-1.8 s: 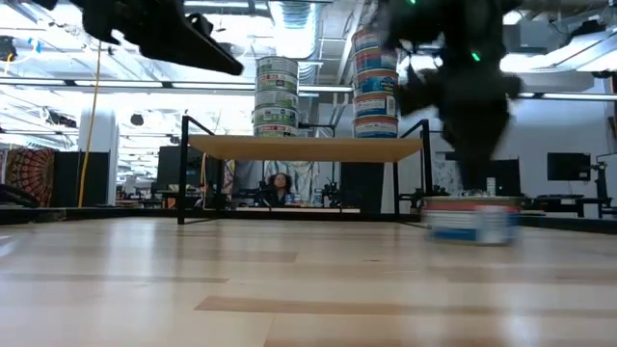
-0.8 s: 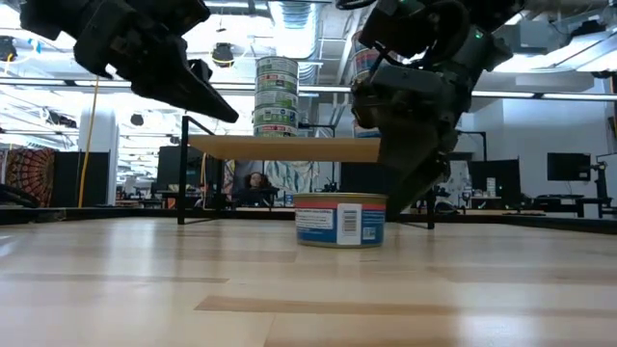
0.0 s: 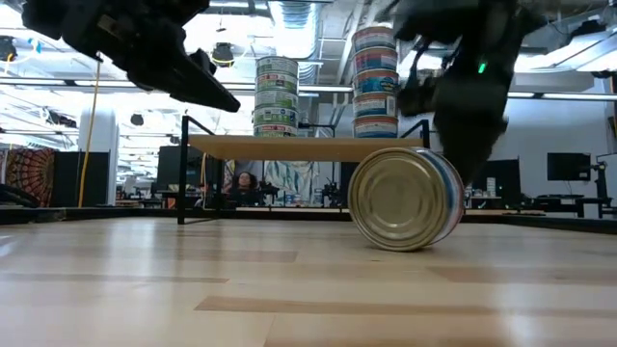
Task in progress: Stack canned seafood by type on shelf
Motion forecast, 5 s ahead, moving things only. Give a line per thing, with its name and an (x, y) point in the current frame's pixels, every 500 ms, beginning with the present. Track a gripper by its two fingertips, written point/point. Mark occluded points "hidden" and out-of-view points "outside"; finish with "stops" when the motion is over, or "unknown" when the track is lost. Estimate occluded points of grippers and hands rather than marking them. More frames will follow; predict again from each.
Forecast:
blue and red seafood can: (406, 200) (404, 200) (400, 199) (396, 199) (395, 199) (394, 199) (393, 140) (392, 29) (384, 6) (376, 16) (371, 21)
robot's left gripper: (235, 106)/(227, 102) (257, 121)/(252, 119) (260, 122)/(254, 121) (256, 129)/(251, 129) (256, 128)/(251, 128) (256, 128)/(251, 128) (270, 112)/(266, 110) (275, 91)/(258, 89) (264, 62)/(254, 58) (246, 63)/(237, 60) (244, 69)/(236, 66)
robot's right gripper: (443, 199)/(446, 201) (443, 110)/(433, 122) (388, 95)/(397, 113) (362, 142)/(382, 142) (369, 165)/(389, 168) (395, 192)/(405, 191) (393, 110)/(395, 109) outside (387, 2)/outside (378, 26)/(384, 16) (376, 29)/(381, 19)

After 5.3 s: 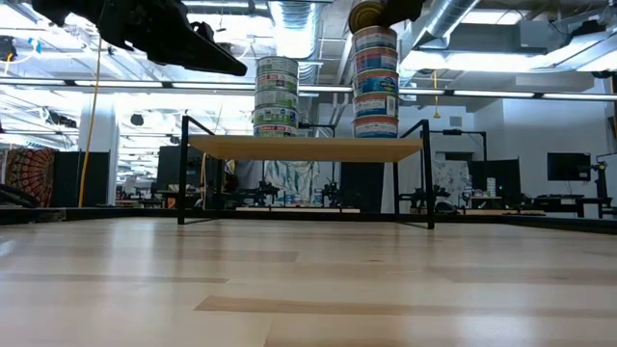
robot's left gripper: (243, 70)/(234, 67) (242, 71)/(233, 68) (242, 71)/(233, 67) (244, 67)/(235, 64) (244, 67)/(235, 64) (244, 66)/(235, 63) (243, 69)/(234, 65) (248, 61)/(241, 57) (254, 45)/(249, 33) (246, 34)/(237, 19) (236, 6)/outside
robot's right gripper: (376, 29)/(380, 19) (383, 27)/(389, 15) (385, 28)/(389, 16) (387, 24)/(390, 14) (390, 23)/(392, 15) (390, 24)/(394, 16) (395, 7)/(397, 0) (460, 36)/(453, 46) outside outside (536, 194)/(507, 185)

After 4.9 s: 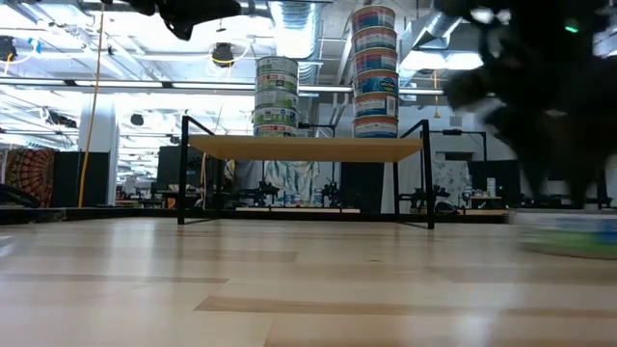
green tuna can: (577, 234) (513, 231) (462, 228) (462, 228) (464, 228) (436, 219) (401, 208) (373, 199) (374, 199) (375, 199) (361, 156)
robot's left gripper: (239, 11)/outside (254, 31)/(244, 12) (352, 115)/(346, 113) (409, 177)/(402, 189) (414, 212)/(401, 233) (381, 220)/(380, 221) (344, 171)/(343, 172) (379, 81)/(374, 82) (381, 94)/(366, 89) (397, 125)/(380, 126) (377, 178)/(356, 186)
robot's right gripper: (602, 216)/(557, 205) (485, 138)/(464, 141) (461, 93)/(468, 104) (458, 36)/(468, 47) (466, 26)/(476, 38) (466, 26)/(476, 39) (466, 26)/(476, 39) (472, 56)/(482, 63) (476, 69)/(486, 76) (478, 51)/(486, 62) (476, 49)/(485, 58)

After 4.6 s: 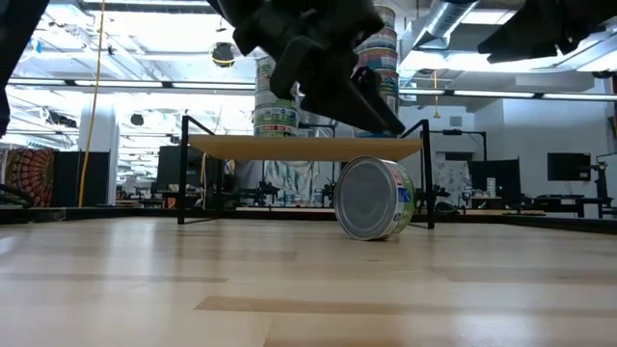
green tuna can: (375, 199) (357, 145) (340, 91) (323, 47) (308, 40) (292, 34) (288, 41) (287, 44) (286, 47) (282, 50) (280, 53)
robot's left gripper: (394, 129)/(376, 130) (375, 180)/(353, 187) (357, 175)/(346, 176) (312, 46)/(304, 34) (290, 22)/(294, 12) (276, 32)/(281, 23) (285, 44)/(290, 34) (282, 46)/(288, 35) (274, 57)/(285, 40) (267, 59)/(280, 43) (278, 4)/outside

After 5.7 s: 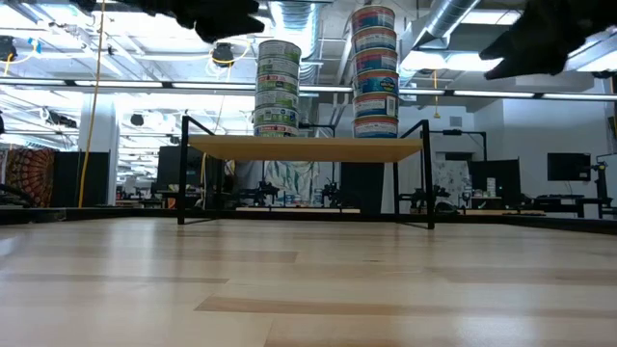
robot's left gripper: (262, 25)/(258, 9) (245, 52)/(230, 29) (228, 87)/(204, 65) (216, 111)/(201, 90) (194, 131)/(170, 110) (156, 127)/(123, 99) (149, 100)/(115, 71) (149, 99)/(114, 76) (153, 99)/(121, 80) stops
robot's right gripper: (481, 62)/(487, 78) (463, 124)/(467, 139) (457, 48)/(451, 80) (475, 59)/(465, 91) (505, 55)/(487, 86) (520, 51)/(492, 81) (520, 52)/(493, 83) (521, 56)/(492, 83) (521, 62)/(491, 78) (516, 108)/(487, 119) (518, 114)/(488, 124)

